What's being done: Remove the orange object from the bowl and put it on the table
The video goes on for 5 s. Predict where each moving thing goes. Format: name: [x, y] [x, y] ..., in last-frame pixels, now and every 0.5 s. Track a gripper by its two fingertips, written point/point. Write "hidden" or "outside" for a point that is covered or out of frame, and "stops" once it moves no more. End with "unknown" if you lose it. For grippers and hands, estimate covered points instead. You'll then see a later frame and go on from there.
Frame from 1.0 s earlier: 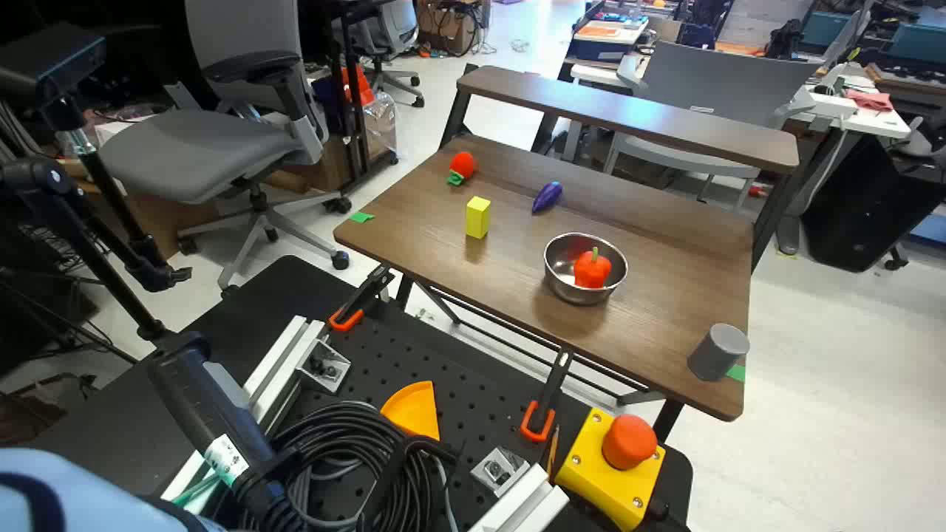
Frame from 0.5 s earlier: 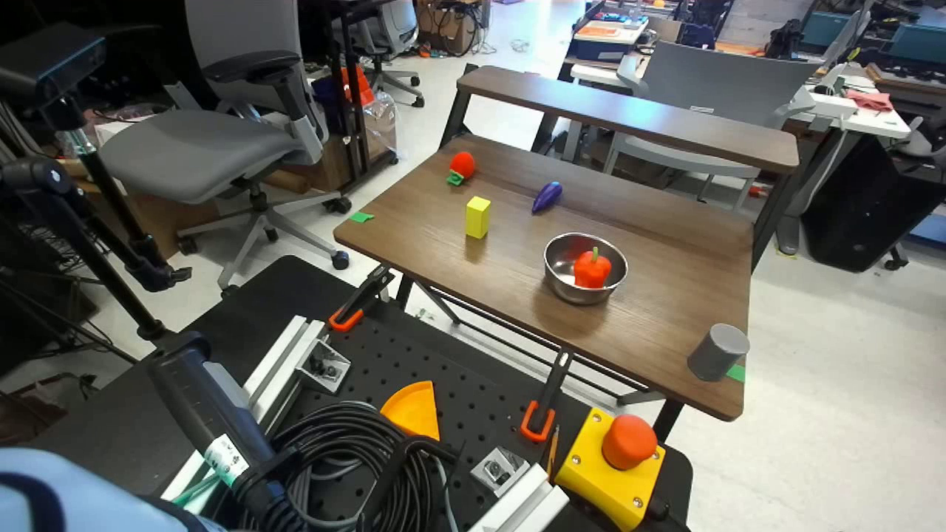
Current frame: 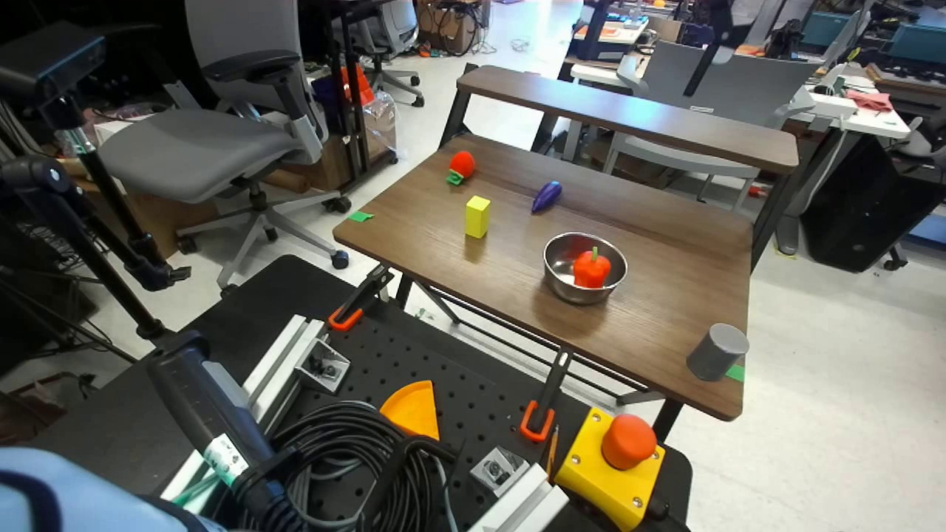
orange toy bell pepper: [591, 269] [591, 269] [591, 269] [591, 269] [591, 269] [591, 268] [595, 235] [609, 182] [644, 159] [660, 172] [664, 210]
gripper: [687, 97]/[591, 66] [649, 169]/[579, 146] [624, 221]/[564, 198] [622, 251]/[563, 231] [620, 272]/[561, 252] [608, 275]/[572, 263] [609, 262]/[579, 253] [633, 168]/[601, 154] [674, 132]/[646, 115] [674, 185]/[653, 169] [678, 218]/[658, 205]

